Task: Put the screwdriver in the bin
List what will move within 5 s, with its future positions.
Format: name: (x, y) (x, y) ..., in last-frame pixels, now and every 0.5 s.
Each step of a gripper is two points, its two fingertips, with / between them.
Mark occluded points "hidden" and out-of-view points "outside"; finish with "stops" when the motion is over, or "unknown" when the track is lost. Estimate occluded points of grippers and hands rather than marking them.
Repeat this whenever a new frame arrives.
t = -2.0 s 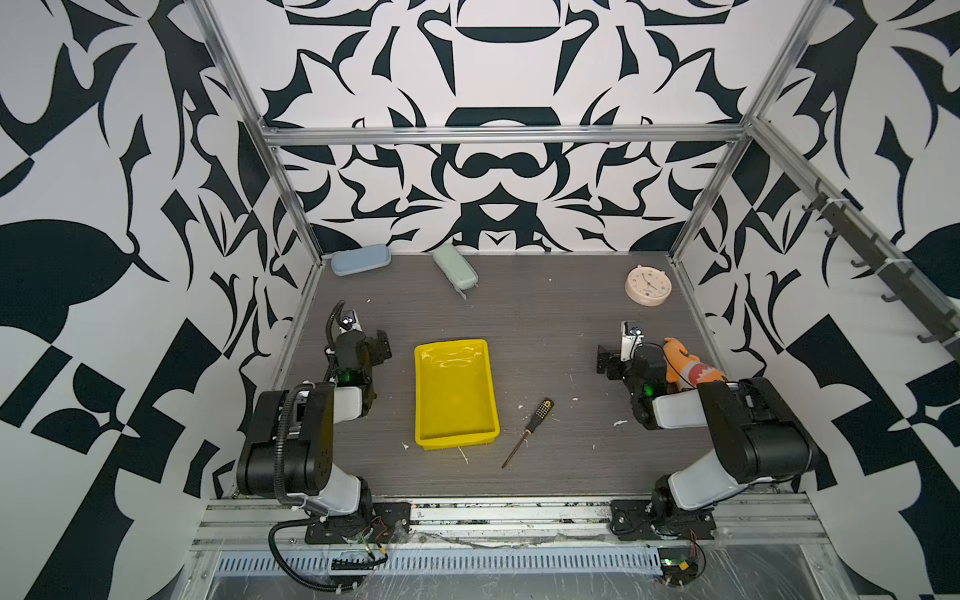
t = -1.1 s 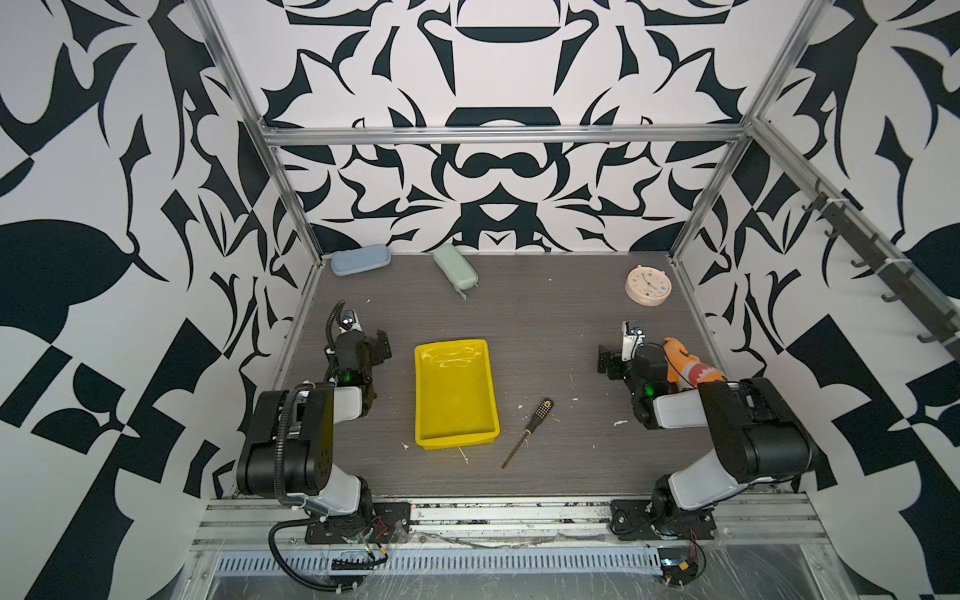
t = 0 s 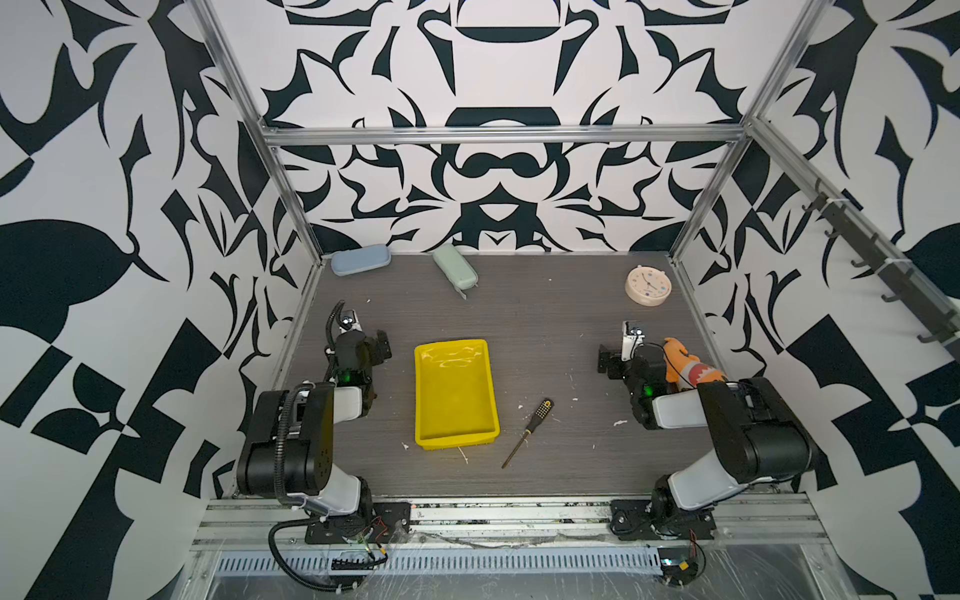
black-handled screwdriver: (530, 429) (530, 429) (530, 429) (530, 429) (530, 429) (530, 429) (528, 430) (531, 436) (531, 435) (533, 433) (542, 398)
left gripper: (370, 337)/(384, 333) (375, 345)/(390, 339) (380, 353)/(396, 345) (377, 353)/(393, 351) (363, 363)/(381, 376) (384, 366)/(400, 372) (399, 371)/(415, 378) (413, 367)/(428, 375) (420, 360)/(434, 371) (394, 367)/(410, 382) (389, 375)/(405, 391)
right gripper: (602, 348)/(615, 351) (609, 338)/(623, 345) (617, 327)/(632, 338) (627, 355)/(640, 340) (569, 369)/(579, 349) (546, 396)/(557, 388) (534, 402)/(548, 405) (531, 406)/(546, 411) (531, 406)/(546, 411) (532, 404)/(547, 409) (539, 374)/(553, 377)

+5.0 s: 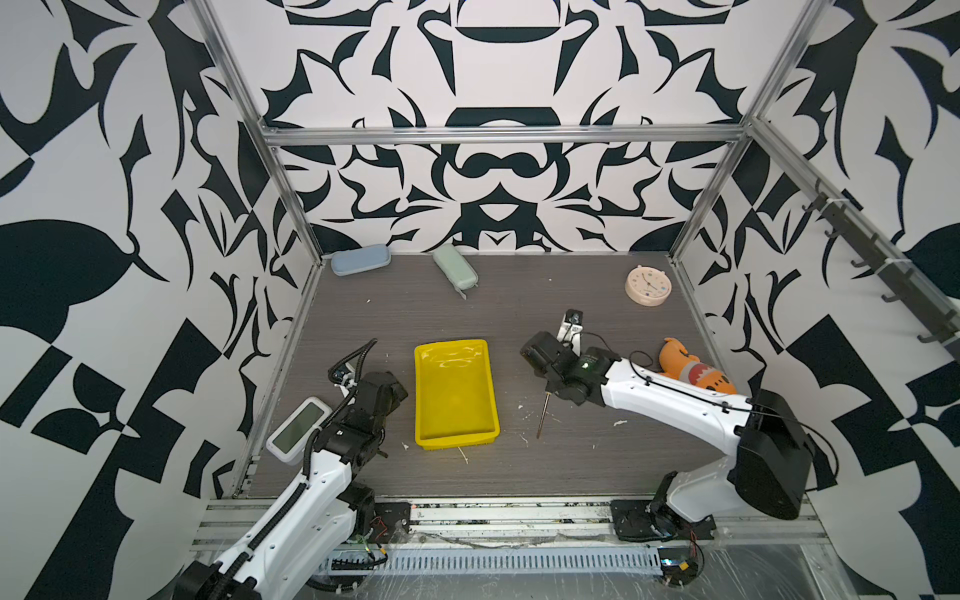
black-handled screwdriver: (546, 400) (490, 366) (468, 379) (465, 390) (466, 393) (454, 396) (446, 400) stops
right gripper: (543, 376)/(557, 379) (483, 343)/(497, 343) (459, 360)/(474, 360) (458, 368)/(471, 368) (459, 367)/(474, 367) (471, 348)/(489, 348) (604, 330)/(619, 327) (615, 349)/(630, 346) (611, 349)/(626, 347) (609, 349)/(622, 349) (605, 347)/(618, 349)

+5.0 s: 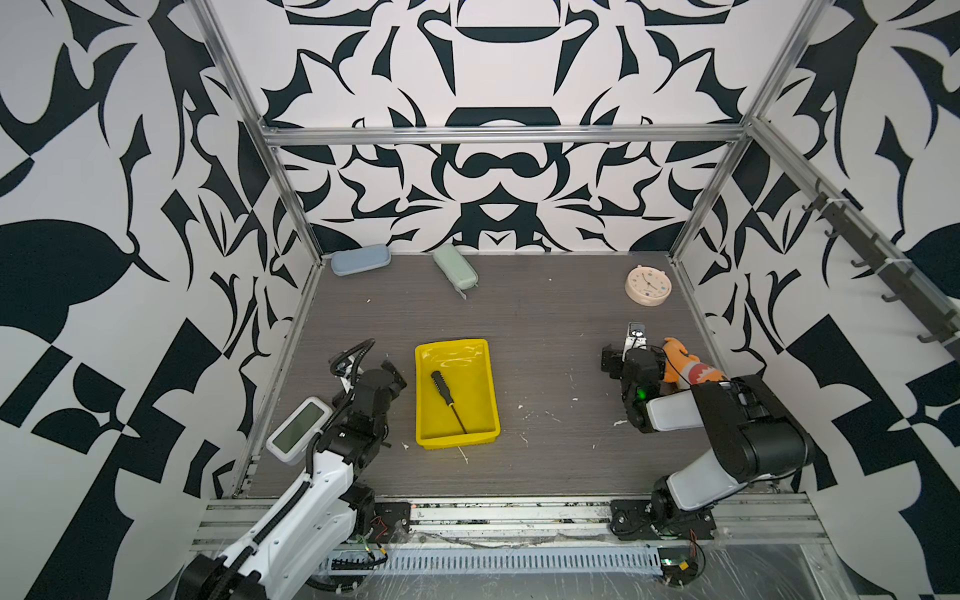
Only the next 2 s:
left gripper: (387, 363)/(403, 381) (382, 351)/(401, 355) (365, 346)/(377, 339) stops

